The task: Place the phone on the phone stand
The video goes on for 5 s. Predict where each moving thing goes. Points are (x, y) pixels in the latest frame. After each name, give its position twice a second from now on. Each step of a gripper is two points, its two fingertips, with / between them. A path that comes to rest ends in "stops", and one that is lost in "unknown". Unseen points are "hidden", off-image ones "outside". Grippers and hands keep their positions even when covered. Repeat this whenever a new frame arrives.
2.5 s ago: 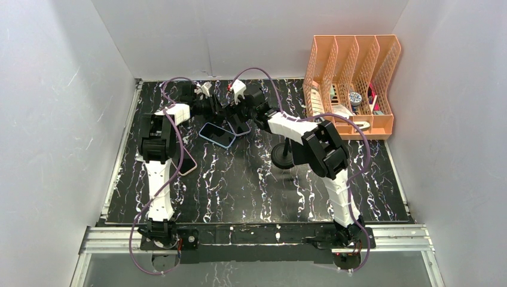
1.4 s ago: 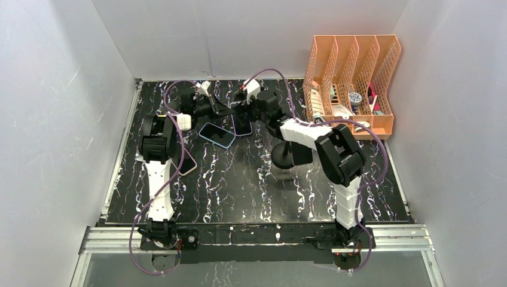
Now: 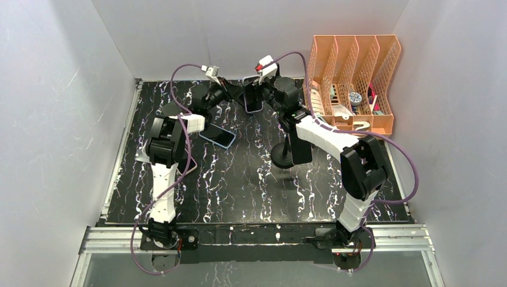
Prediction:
phone with lavender case: (253, 94) (249, 87) (252, 93) (252, 93) (252, 93) (251, 91) (250, 86) (249, 82) (251, 84) (252, 88) (252, 92)
robot's left gripper: (243, 86)/(244, 86) (240, 84)/(241, 84) (243, 86)/(244, 86) (243, 85)/(245, 85) (243, 85)/(244, 85) (241, 85)/(242, 85) (241, 78)/(242, 78) (240, 75)/(241, 75) (241, 77)/(242, 77) (242, 81)/(243, 81) (242, 85)/(243, 86)
robot's right gripper: (242, 86)/(261, 74) (245, 85)/(264, 74) (246, 84)/(265, 74) (246, 87)/(264, 76) (254, 86)/(269, 77) (251, 91)/(265, 82) (251, 92)/(265, 82) (252, 92)/(266, 83) (254, 93)/(268, 84) stops

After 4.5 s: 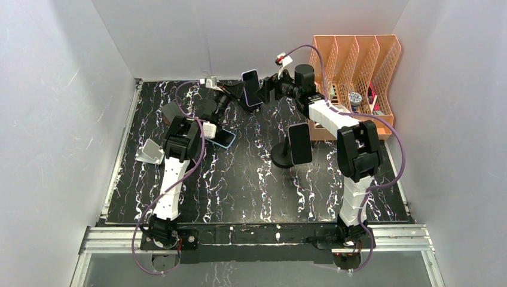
robot's left gripper: (242, 81)/(243, 81) (242, 86)/(243, 86) (241, 84)/(242, 84) (237, 78)/(238, 78) (237, 77)/(238, 77) (236, 82)/(238, 82) (233, 85)/(237, 85) (222, 91)/(236, 90) (192, 51)/(215, 54) (155, 82)/(179, 79) (165, 111)/(186, 107)
robot's right gripper: (255, 93)/(268, 85) (255, 95)/(268, 87) (254, 97)/(267, 89) (254, 98)/(267, 90) (254, 100)/(267, 92) (254, 104)/(266, 96) (254, 104)/(266, 97) (253, 102)/(265, 93) (226, 97)/(238, 81) (224, 149)/(233, 134) (224, 147)/(233, 133)

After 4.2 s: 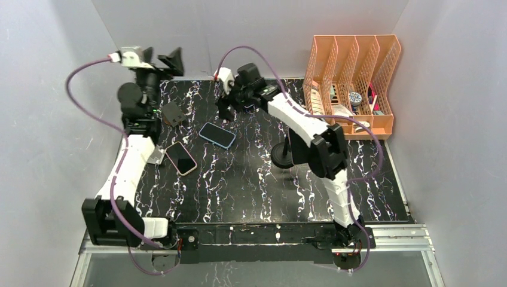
phone with light blue case: (217, 135) (217, 135) (216, 135) (216, 136) (214, 140) (213, 142) (212, 143) (211, 143) (208, 142) (205, 137) (201, 130)
robot's left gripper: (153, 48)/(179, 47) (160, 109)/(182, 104) (166, 115)/(187, 111) (174, 131)/(192, 122) (195, 147)/(210, 135) (197, 144)/(210, 133) (198, 145)/(204, 140) (198, 136)/(201, 133) (197, 134)/(200, 131) (199, 130)/(201, 129) (193, 111)/(194, 110)
robot's right gripper: (219, 117)/(229, 101) (224, 148)/(233, 133) (223, 148)/(232, 133) (222, 150)/(230, 137) (221, 155)/(230, 144) (218, 157)/(228, 147) (218, 156)/(227, 146) (217, 155)/(227, 146) (214, 160)/(222, 149) (214, 160)/(222, 150) (207, 149)/(215, 134)

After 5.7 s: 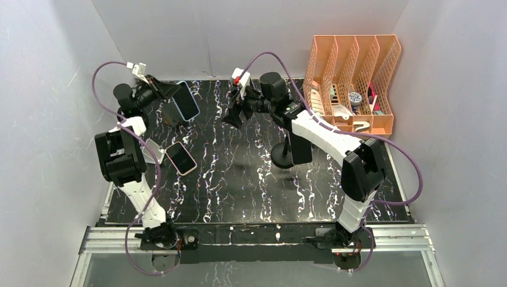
phone with light blue case: (185, 101) (168, 101) (170, 106) stops
robot's left gripper: (178, 85)/(179, 85) (160, 87)/(160, 87) (161, 91)/(161, 91) (158, 91)/(158, 91) (161, 95)/(161, 95) (158, 94)/(165, 95) (144, 92)/(155, 94) (126, 99)/(140, 98) (143, 143)/(153, 141) (146, 148)/(151, 148) (148, 146)/(149, 145)
robot's right gripper: (222, 119)/(231, 101) (221, 126)/(230, 109) (222, 132)/(230, 117) (222, 135)/(230, 119) (222, 136)/(230, 120) (224, 139)/(231, 123) (228, 146)/(234, 130) (237, 159)/(244, 143) (242, 171)/(248, 153) (242, 173)/(248, 155) (241, 176)/(247, 158)

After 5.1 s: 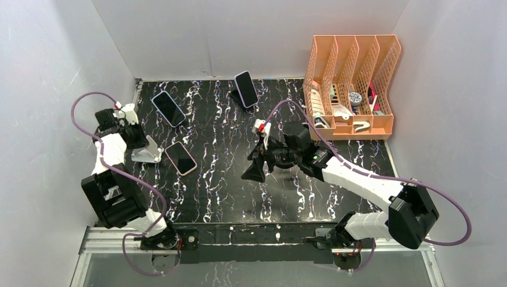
silver phone stand: (147, 151) (176, 141) (211, 137) (232, 141) (240, 148) stops
robot's left gripper: (147, 143)/(148, 142) (170, 101)/(170, 101) (222, 127)/(222, 128) (233, 135)/(233, 136) (235, 128)/(240, 141) (159, 104)/(180, 106) (148, 137)/(166, 124) stops
robot's right gripper: (241, 176)/(246, 159) (240, 176)/(246, 159) (241, 169)/(248, 150) (242, 170)/(249, 151) (241, 168)/(250, 150) (203, 180)/(212, 158) (175, 173)/(189, 157) (177, 174)/(193, 160) (177, 174)/(192, 161) (178, 171)/(194, 158) (182, 172)/(197, 157)

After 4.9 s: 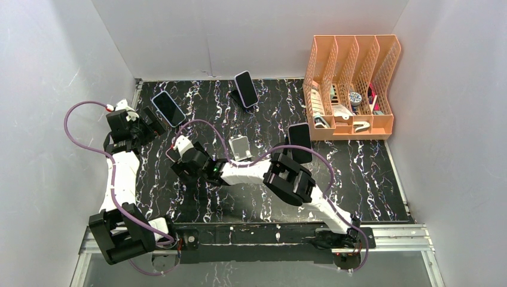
robot's left gripper: (146, 137)/(165, 125) (146, 138)/(165, 126) (146, 138)/(165, 126) (146, 138)/(165, 126) (149, 140)/(168, 128) (160, 151)/(177, 139) (166, 164)/(182, 151) stops
robot's right gripper: (181, 171)/(196, 157) (185, 172)/(200, 157) (185, 173)/(199, 157) (189, 172)/(202, 158) (188, 175)/(202, 159) (188, 173)/(199, 160) (205, 168)/(210, 163) (197, 178)/(207, 162) (190, 174)/(199, 157) (185, 174)/(194, 157) (183, 173)/(191, 158)

